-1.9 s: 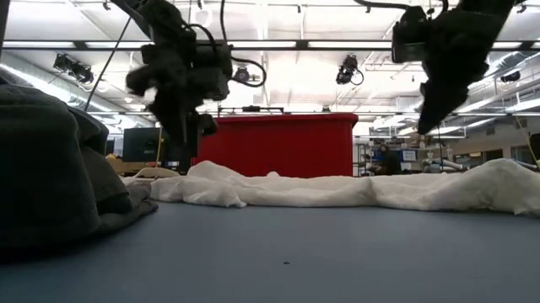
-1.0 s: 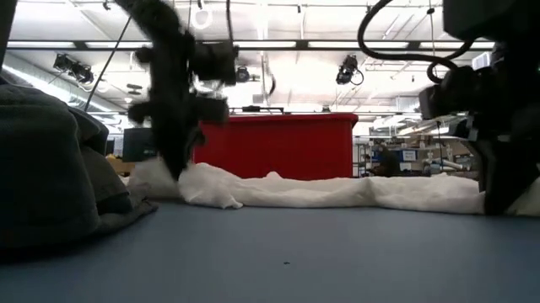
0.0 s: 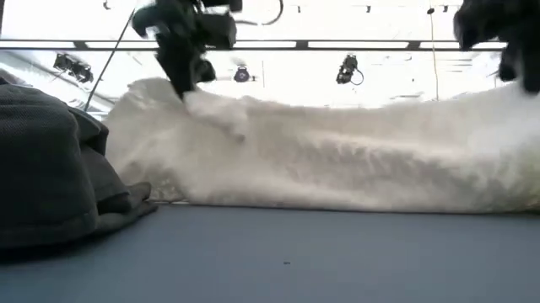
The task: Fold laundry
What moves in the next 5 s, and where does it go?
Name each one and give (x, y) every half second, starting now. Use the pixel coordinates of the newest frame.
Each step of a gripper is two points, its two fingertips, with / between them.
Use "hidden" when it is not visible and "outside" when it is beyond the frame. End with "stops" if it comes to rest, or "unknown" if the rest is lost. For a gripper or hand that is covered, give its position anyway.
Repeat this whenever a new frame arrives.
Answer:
white garment: (333, 151) (339, 177) (342, 188) (342, 190) (342, 191) (337, 191) (333, 189) stops
robot's left gripper: (188, 106)/(187, 105) (203, 152)/(203, 149) (200, 145)/(195, 130) (131, 208)/(133, 198) (213, 163)/(215, 152) (223, 190)/(229, 184) (207, 175)/(210, 168) (186, 175)/(187, 168) (212, 144)/(211, 140) (207, 149)/(204, 144) (225, 153)/(220, 153)
robot's right gripper: (538, 88)/(538, 89) (483, 152)/(489, 157) (459, 129)/(468, 141) outside (488, 181)/(490, 182) (459, 208)/(460, 208) (473, 189)/(473, 189) (434, 148)/(438, 152) (296, 126)/(299, 133) (265, 178)/(270, 180) (276, 147)/(276, 148)

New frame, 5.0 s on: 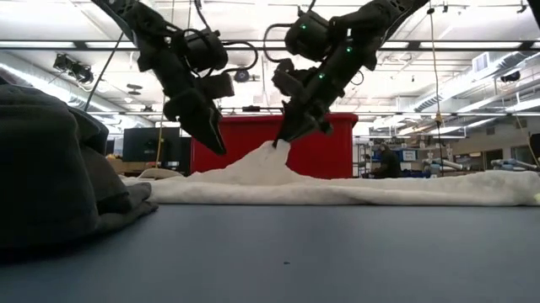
robot's left gripper: (225, 153)/(220, 153) (236, 162)/(235, 163) (238, 188)/(238, 188) (217, 129)/(217, 129) (191, 162)/(190, 160) (207, 147)/(209, 142) (159, 199)/(159, 194) (201, 143)/(202, 135) (252, 163)/(256, 160) (250, 184)/(255, 181) (256, 192)/(256, 192)
robot's right gripper: (276, 147)/(276, 148) (286, 149)/(286, 149) (289, 151)/(289, 151) (289, 146)/(289, 146) (291, 154)/(295, 158) (326, 167)/(336, 173) (402, 206)/(408, 210) (388, 139)/(392, 147) (374, 130)/(381, 136) (394, 136)/(403, 141) (403, 155)/(411, 157)

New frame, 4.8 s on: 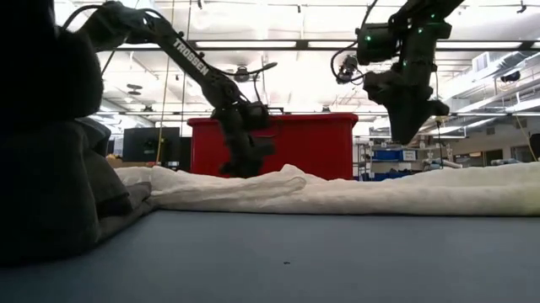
white garment: (337, 193) (337, 192) (338, 191) (341, 186) (345, 179) (341, 181) (337, 183) (333, 184) stops
robot's left gripper: (255, 193)/(260, 192) (254, 163)/(254, 163) (248, 160)/(248, 160) (232, 126)/(232, 126) (202, 122)/(202, 122) (166, 118)/(166, 118) (166, 98)/(166, 98) (175, 107)/(175, 107) (177, 110)/(177, 110) (184, 120)/(184, 120) (178, 134)/(178, 133)
robot's right gripper: (395, 140)/(403, 144) (417, 177)/(424, 175) (434, 198)/(441, 194) (429, 145)/(429, 145) (478, 125)/(478, 125) outside outside (307, 95)/(311, 107) (239, 148)/(242, 157) (263, 147)/(263, 147) (259, 138)/(259, 139)

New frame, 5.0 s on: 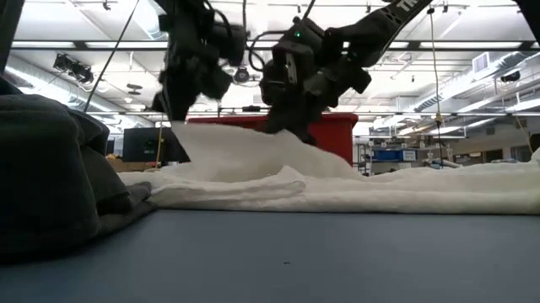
white garment: (331, 181) (334, 184) (336, 187) (337, 189) (343, 189) (368, 186) (371, 187) (371, 187) (342, 198) (333, 202) (333, 202)
robot's left gripper: (178, 134)/(178, 133) (183, 157)/(183, 157) (192, 146)/(200, 140) (205, 167)/(214, 162) (228, 208)/(237, 204) (237, 181)/(244, 179) (241, 141)/(247, 138) (215, 116)/(220, 113) (179, 80)/(183, 74) (208, 75)/(202, 63) (245, 143)/(205, 138)
robot's right gripper: (259, 138)/(259, 139) (268, 159)/(271, 164) (277, 185)/(287, 192) (320, 156)/(327, 160) (417, 200)/(423, 202) (430, 174)/(438, 176) (477, 155)/(484, 155) (472, 202)/(478, 208) (285, 138)/(291, 156) (387, 108)/(378, 117) (492, 95)/(462, 103)

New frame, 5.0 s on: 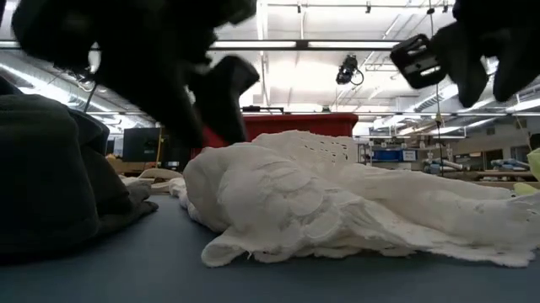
white garment: (333, 202) (337, 202) (312, 192) (279, 180) (254, 171) (256, 176) (257, 180) stops
robot's left gripper: (245, 143)/(205, 138) (251, 203)/(191, 226) (222, 193)/(219, 194) (232, 93)/(232, 92) (191, 180)/(193, 179) (187, 147)/(198, 142) (200, 103)/(206, 93) (205, 189)/(216, 191) (223, 107)/(227, 102) (222, 109)/(215, 91) (200, 194)/(198, 204)
robot's right gripper: (492, 95)/(462, 103) (483, 214)/(400, 187) (404, 155)/(399, 155) (356, 75)/(355, 76) (291, 155)/(292, 159) (282, 126)/(287, 138) (309, 109)/(306, 121) (278, 176)/(281, 182) (305, 55)/(300, 62) (336, 56)/(320, 68) (339, 158)/(309, 145)

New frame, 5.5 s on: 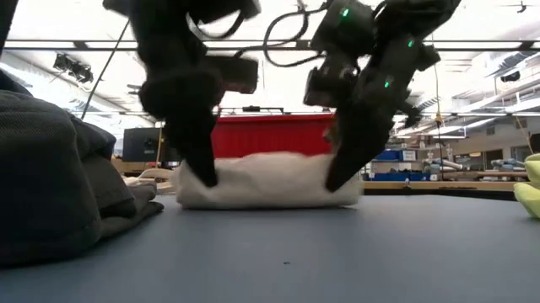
white garment: (268, 181) (314, 142) (312, 166) (311, 173) (311, 174) (311, 174) (312, 178) (312, 178) (310, 175) (307, 172) (305, 170)
robot's left gripper: (211, 188)/(211, 188) (223, 67)/(222, 65) (250, 143)/(250, 142) (257, 128)/(260, 120) (259, 59)/(245, 39) (260, 122)/(251, 118) (264, 121)/(258, 116) (253, 164)/(241, 176) (250, 179)/(248, 180) (269, 124)/(269, 124) (252, 186)/(252, 184)
robot's right gripper: (329, 191)/(328, 191) (366, 50)/(365, 53) (348, 162)/(348, 164) (340, 119)/(345, 132) (377, 61)/(361, 73) (379, 139)/(356, 138) (359, 139)/(347, 147) (391, 145)/(370, 147) (413, 180)/(411, 182) (381, 115)/(382, 118) (349, 190)/(351, 192)

